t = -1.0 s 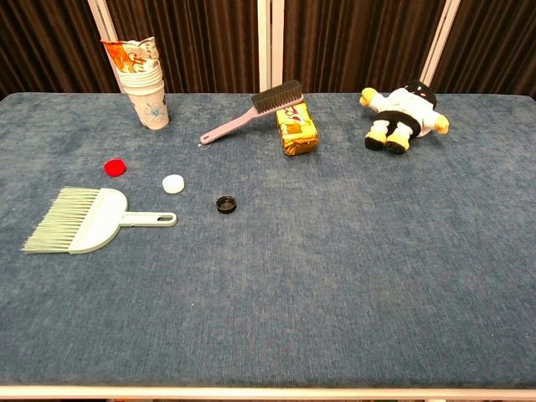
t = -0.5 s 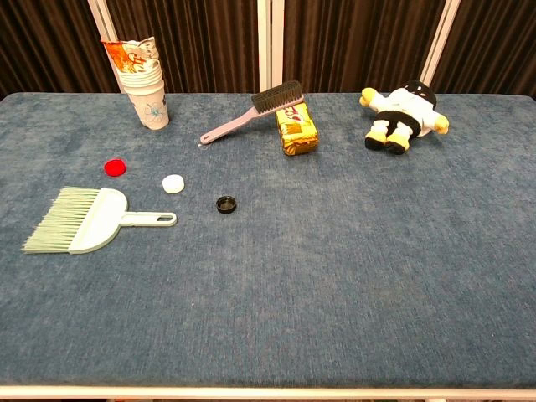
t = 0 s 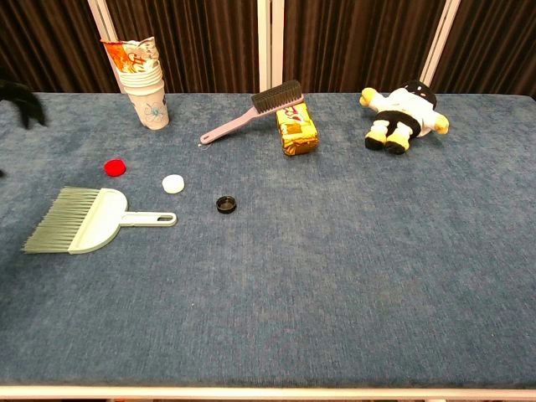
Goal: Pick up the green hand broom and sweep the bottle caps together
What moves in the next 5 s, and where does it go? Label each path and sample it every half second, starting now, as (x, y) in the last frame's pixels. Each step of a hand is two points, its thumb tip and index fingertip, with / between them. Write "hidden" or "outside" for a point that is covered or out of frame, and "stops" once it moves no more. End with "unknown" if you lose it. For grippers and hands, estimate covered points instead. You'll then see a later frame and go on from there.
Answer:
green hand broom: (92, 220) (92, 220) (92, 220) (92, 220) (91, 221) (98, 224) (102, 193) (64, 134) (78, 140) (130, 153) (186, 168)
red bottle cap: (115, 168) (115, 168) hidden hidden hidden hidden hidden (115, 168) (115, 168) hidden (200, 168)
white bottle cap: (173, 183) (173, 183) (173, 183) (173, 183) (173, 183) (173, 183) (173, 183) (173, 183) (173, 183) (173, 183) (195, 188)
five-fingered robot hand: (2, 174)/(43, 123) (102, 213)/(137, 177) (129, 234)/(163, 202) (125, 237)/(154, 210) (129, 235)/(156, 212) (142, 232)/(160, 213) (137, 188)/(153, 162) (82, 111)/(81, 91) (97, 114)/(95, 96) (155, 129)/(156, 111) (213, 144)/(217, 124)

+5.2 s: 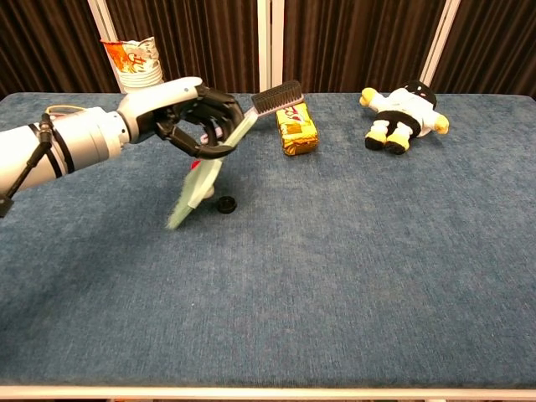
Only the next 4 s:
green hand broom: (205, 173) (197, 123) (196, 137) (223, 140) (238, 122) (241, 116) (248, 135) (237, 140) (167, 136)
red bottle cap: (200, 168) (201, 168) (205, 169) (221, 171) (237, 174) (237, 175) (240, 181) (246, 194) (246, 194)
white bottle cap: (204, 190) (211, 191) (211, 191) (217, 192) (229, 195) (229, 195) (228, 196) stops
five-fingered robot hand: (232, 149)/(237, 129) (215, 89)/(212, 72) (216, 104)/(214, 87) (245, 107)/(245, 89) (256, 85)/(253, 68) (254, 76)/(247, 61) (263, 94)/(255, 79) (252, 101)/(248, 83) (187, 107)/(187, 86)

